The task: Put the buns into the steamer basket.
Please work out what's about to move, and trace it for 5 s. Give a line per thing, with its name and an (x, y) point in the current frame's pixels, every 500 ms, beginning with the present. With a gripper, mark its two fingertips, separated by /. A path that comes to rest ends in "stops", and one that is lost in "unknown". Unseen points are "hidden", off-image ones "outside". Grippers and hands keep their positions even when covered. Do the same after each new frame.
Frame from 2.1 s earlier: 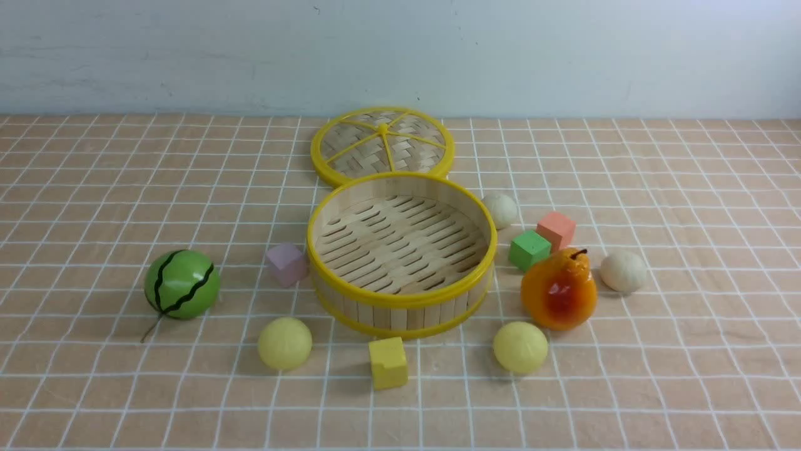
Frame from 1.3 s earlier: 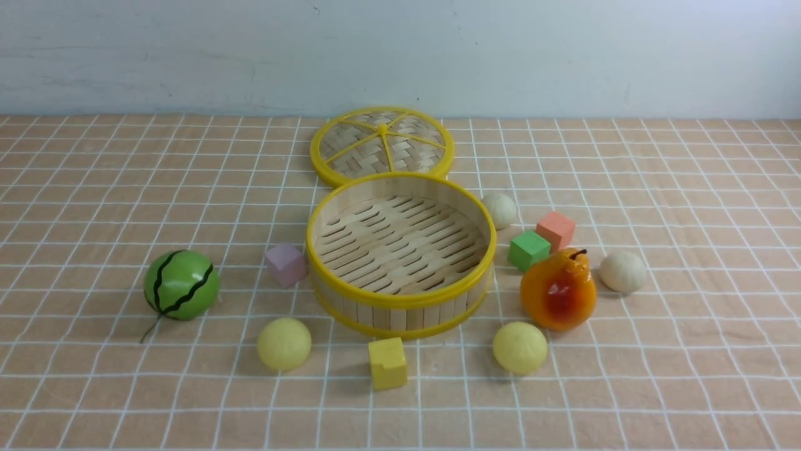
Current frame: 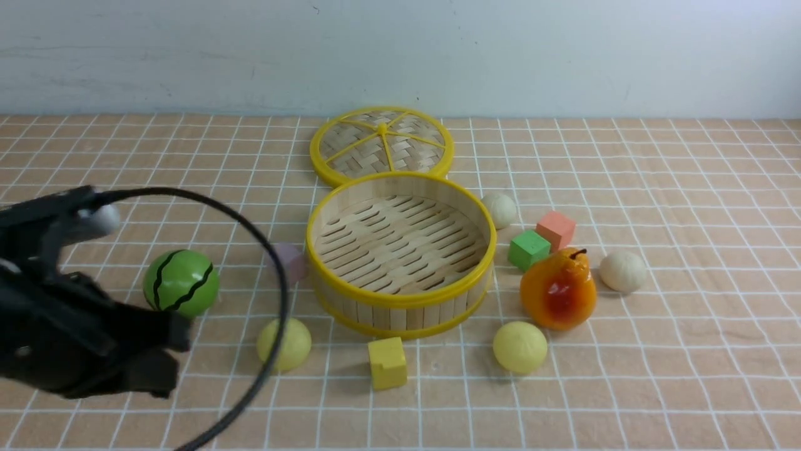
yellow bun: (284, 343) (284, 343) (284, 343) (285, 346) (313, 284) (365, 248) stops
robot's left gripper: (154, 376)/(154, 376) (290, 338)/(291, 338) (272, 325)/(299, 332) (287, 336)/(301, 340) (312, 273)/(312, 273) (365, 244)/(373, 247) (338, 181)/(373, 189) (237, 248)/(237, 248) (170, 399)/(170, 399) (174, 402)/(174, 402) (175, 405)/(175, 405)
robot's right gripper: outside outside outside outside outside outside outside outside outside (749, 399)/(750, 399) (571, 313)/(574, 313)

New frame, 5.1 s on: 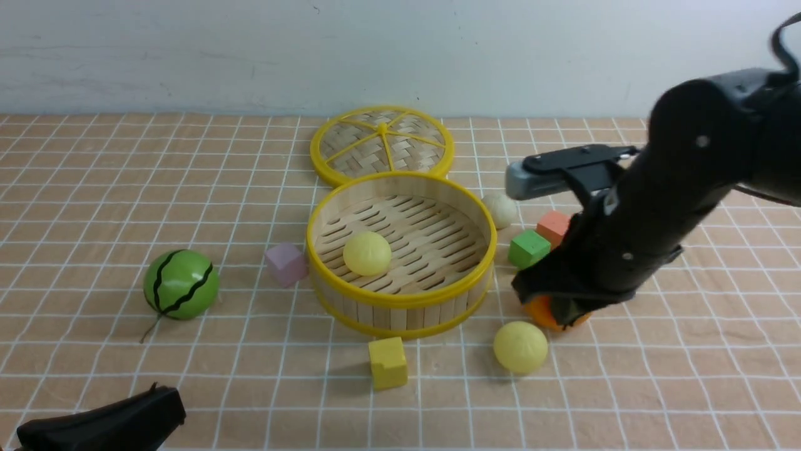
yellow bun: (519, 347) (519, 347) (524, 346) (523, 326) (455, 246) (436, 245) (428, 258) stops
white bun: hidden (623, 271) (623, 271) (623, 271) (623, 271) (623, 271) (623, 271) (623, 271) (623, 271) (610, 218) (559, 207)
robot's right gripper: (553, 314)/(558, 313) (499, 328)/(524, 319) (504, 335)/(527, 326) (521, 329)/(522, 328) (448, 210)/(450, 209) (414, 255)/(441, 245) (593, 193)/(625, 180) (621, 253)/(647, 253) (609, 261)/(634, 261) (624, 229)/(626, 229) (456, 175)/(458, 175)

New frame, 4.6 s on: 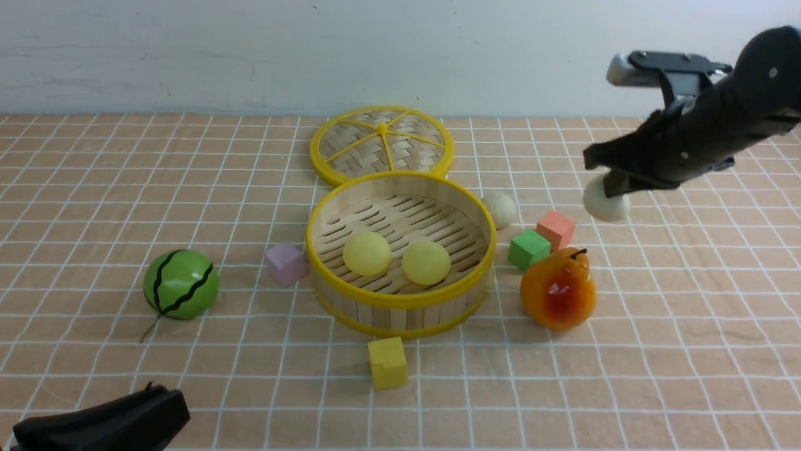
white bun: (606, 199) (543, 209) (480, 219) (442, 225) stops
white bun: (498, 209) (498, 209) (498, 209) (498, 209) (498, 209) (498, 209) (499, 206) (503, 174) (426, 201) (396, 215) (397, 215)
robot's right gripper: (606, 190)/(608, 190) (447, 191)/(450, 191) (435, 216)/(464, 207) (503, 178)/(530, 176) (490, 183)/(512, 182) (490, 190)/(510, 189) (493, 195)/(506, 194) (506, 154)/(507, 153) (406, 165)/(408, 164) (389, 193)/(420, 186) (540, 102)/(557, 99)

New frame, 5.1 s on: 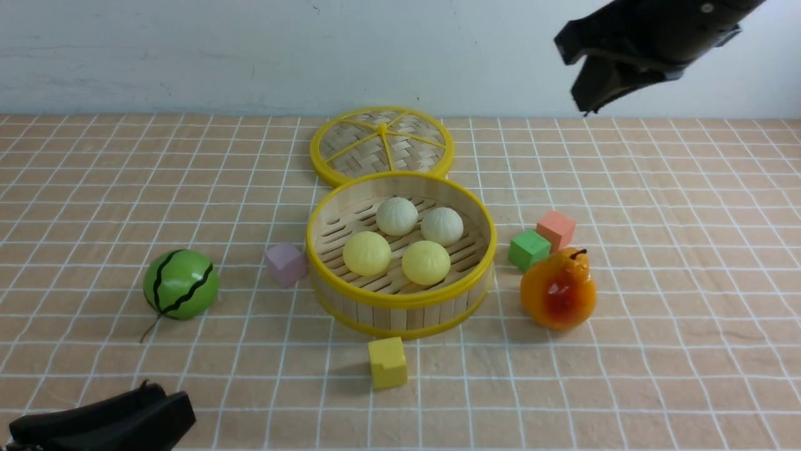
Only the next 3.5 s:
robot's left gripper: (163, 401)/(187, 409) (163, 401)/(187, 409) (163, 401)/(187, 409) (163, 401)/(187, 409) (164, 405)/(188, 413) (162, 398)/(186, 408) (28, 439)/(28, 439) outside
robot's right gripper: (574, 99)/(581, 98) (728, 247)/(728, 247) outside outside stops

